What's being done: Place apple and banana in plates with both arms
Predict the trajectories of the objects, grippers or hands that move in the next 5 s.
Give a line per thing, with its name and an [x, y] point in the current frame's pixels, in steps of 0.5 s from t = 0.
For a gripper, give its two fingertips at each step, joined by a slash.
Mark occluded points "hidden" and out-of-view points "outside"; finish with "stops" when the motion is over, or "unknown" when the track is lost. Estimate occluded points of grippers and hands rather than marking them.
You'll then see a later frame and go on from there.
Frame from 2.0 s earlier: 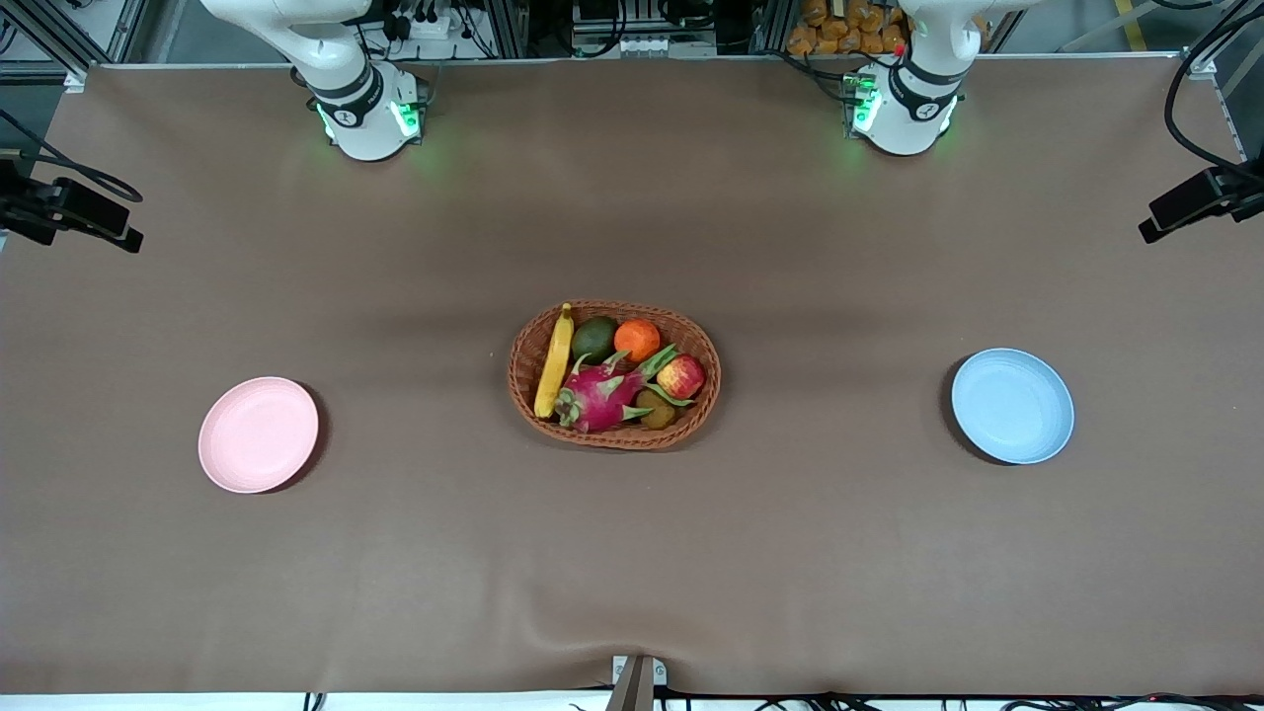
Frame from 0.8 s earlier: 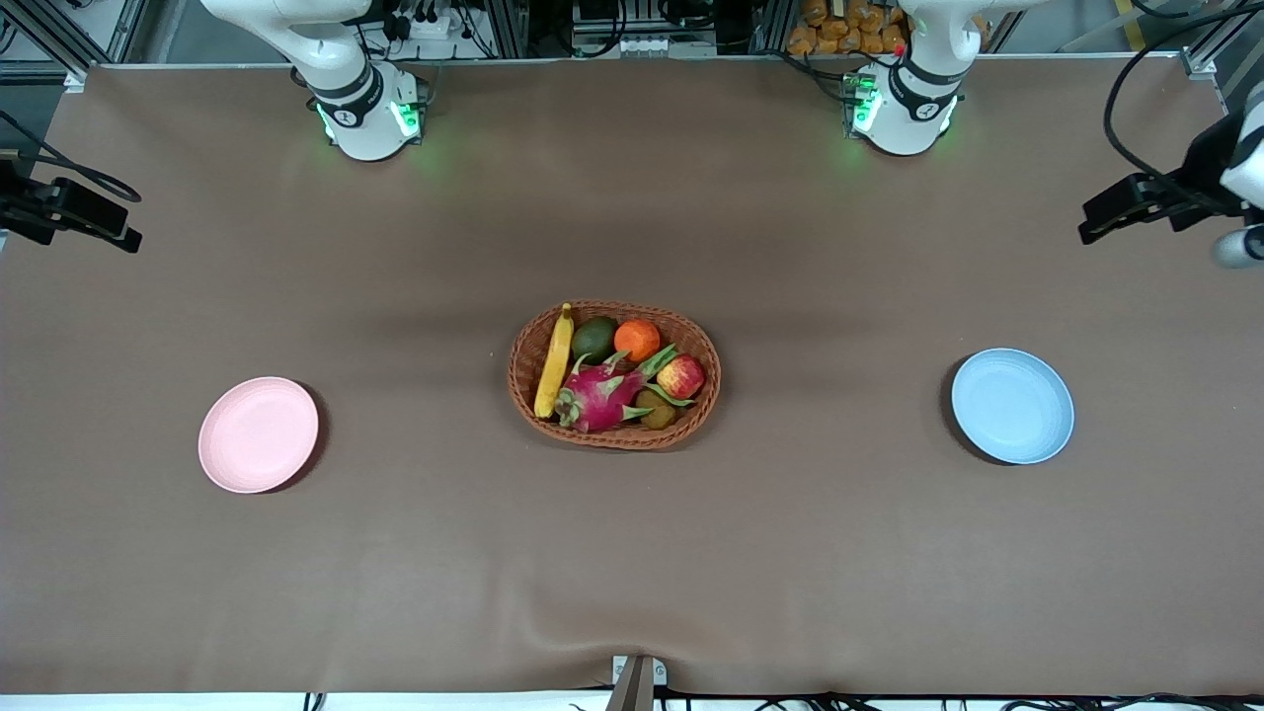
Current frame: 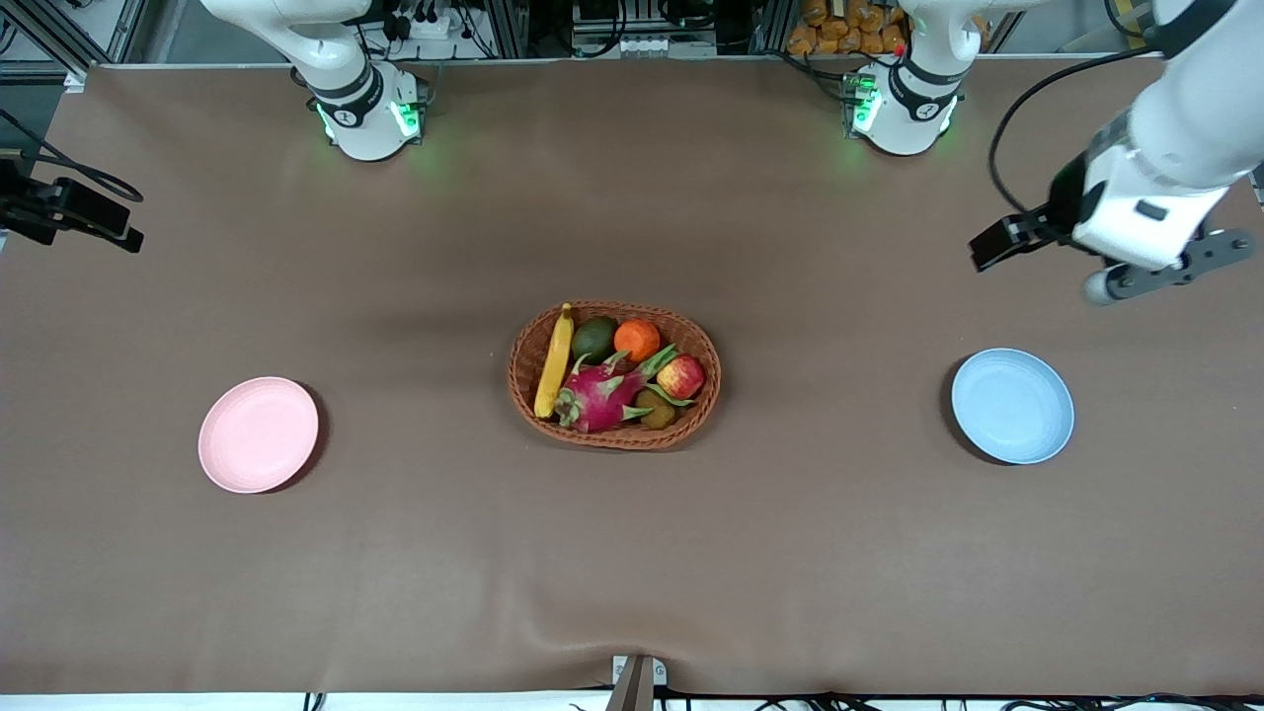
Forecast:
robot's left gripper: [982, 264]/[1055, 239] [894, 282]/[959, 248] [851, 296]/[910, 256] [820, 308]/[875, 266] [781, 317]/[830, 271] [767, 332]/[812, 285] [771, 336]/[816, 289] [766, 336]/[812, 290] [755, 332]/[801, 286] [748, 336]/[794, 291] [740, 342]/[786, 298]
robot's right gripper: [56, 237]/[137, 244] [59, 237]/[140, 244] [111, 252]/[192, 253] [263, 315]/[334, 307] [431, 379]/[491, 366] [491, 349]/[545, 343] [512, 327]/[565, 323] [540, 305]/[592, 303] [545, 310]/[576, 309] [549, 313]/[572, 313] [554, 316]/[563, 316]

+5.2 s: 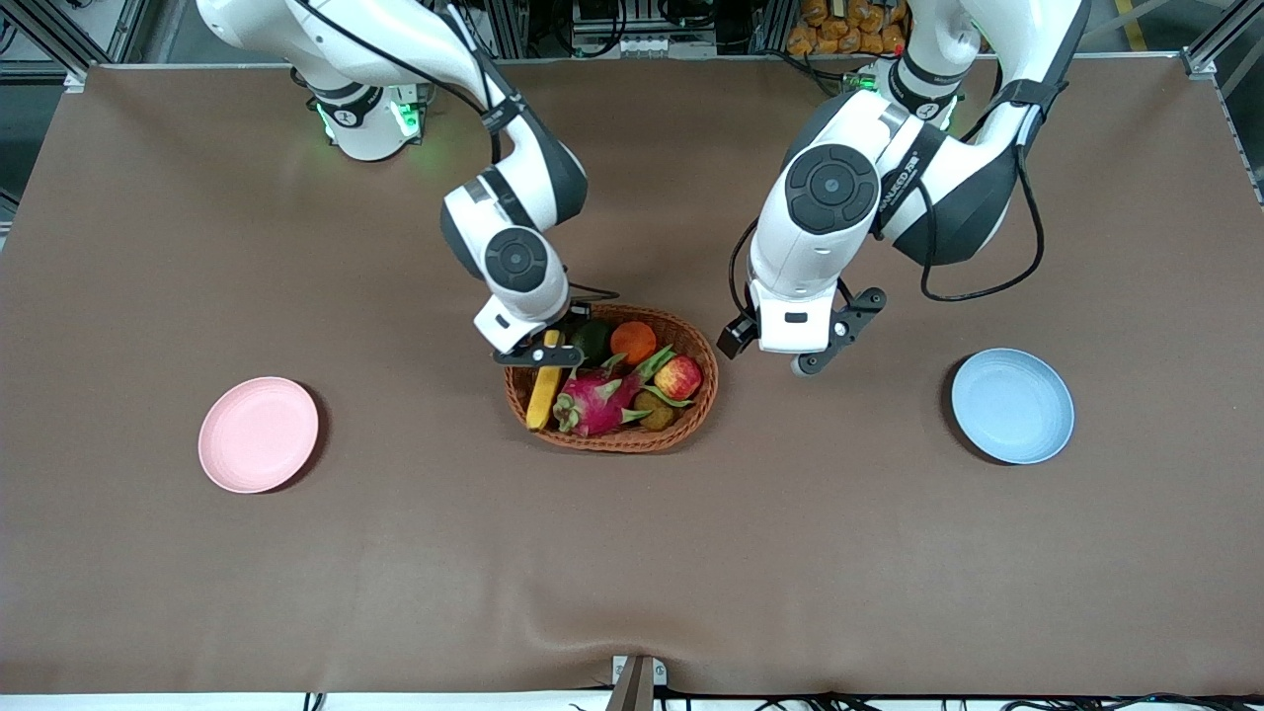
yellow banana: [545, 373] [509, 399] [474, 423] [436, 451] [374, 463] [297, 462] [226, 445] [224, 438] stops
robot's left gripper: [739, 346]/[784, 301] [731, 352]/[775, 306] [699, 364]/[736, 317] [682, 370]/[714, 322] [682, 377]/[697, 321] [685, 389]/[678, 334] [683, 394]/[667, 342] [684, 405]/[667, 355] stops
robot's right gripper: [548, 323]/[558, 323] [518, 337]/[529, 338] [483, 361]/[494, 361] [439, 390]/[450, 389] [385, 407]/[396, 406] [283, 396]/[294, 395] [208, 379]/[218, 378] [196, 393]/[227, 386] [167, 377]/[231, 364] [114, 296]/[188, 291] [53, 250]/[132, 254]

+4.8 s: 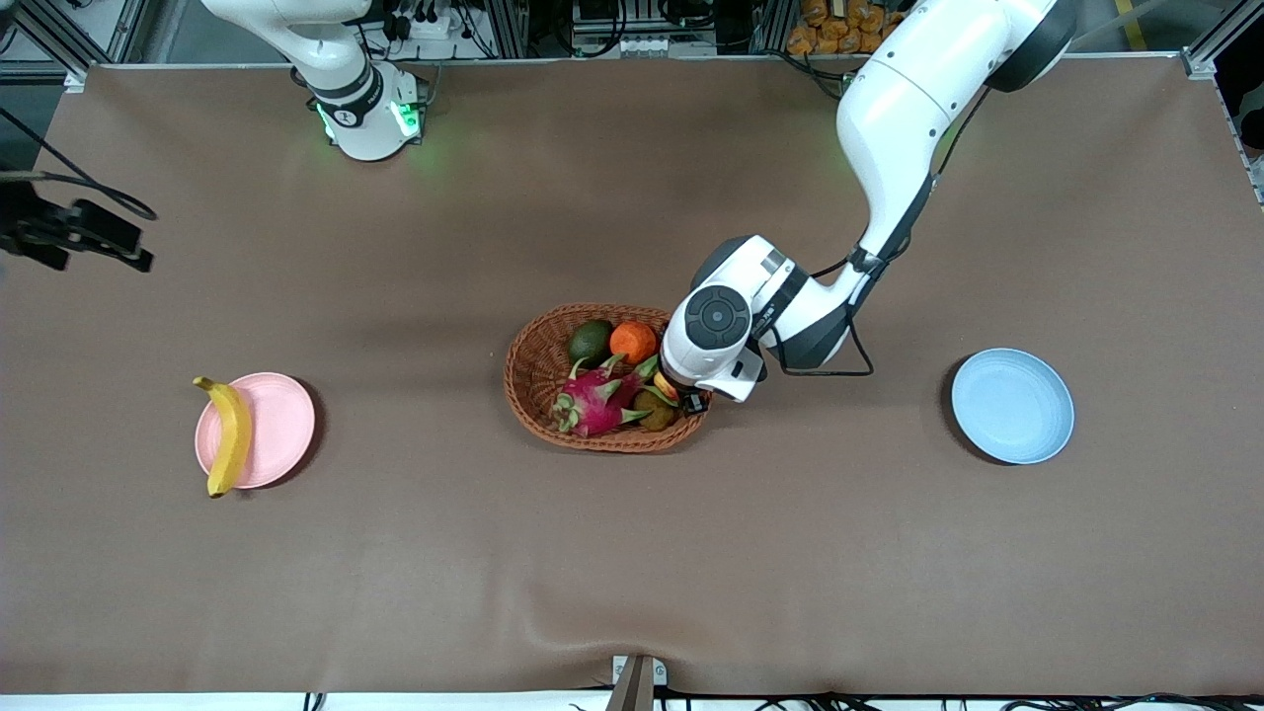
red apple: [677, 377] [677, 377] [683, 384] [734, 402] [874, 413] [986, 407] [1023, 400] [1022, 406] [1033, 409] stops
robot's left gripper: [683, 400]/[669, 357] [681, 395]/[669, 360] [685, 401]/[672, 367] [733, 415]/[720, 374] [885, 440]/[884, 395] [1022, 426]/[1036, 386] [1018, 417]/[1034, 383] [1024, 419]/[1041, 387] [1078, 433]/[1115, 388] [1146, 382]/[1210, 338] [1155, 312]/[1240, 279]
robot's right gripper: [70, 263]/[148, 265] [53, 219]/[131, 228] [53, 209]/[131, 217] [50, 209]/[127, 218] [48, 209]/[125, 218] [46, 209]/[123, 218] [44, 209]/[121, 218] [44, 209]/[121, 218] [43, 209]/[121, 218] [39, 208]/[117, 218] [28, 206]/[107, 216]

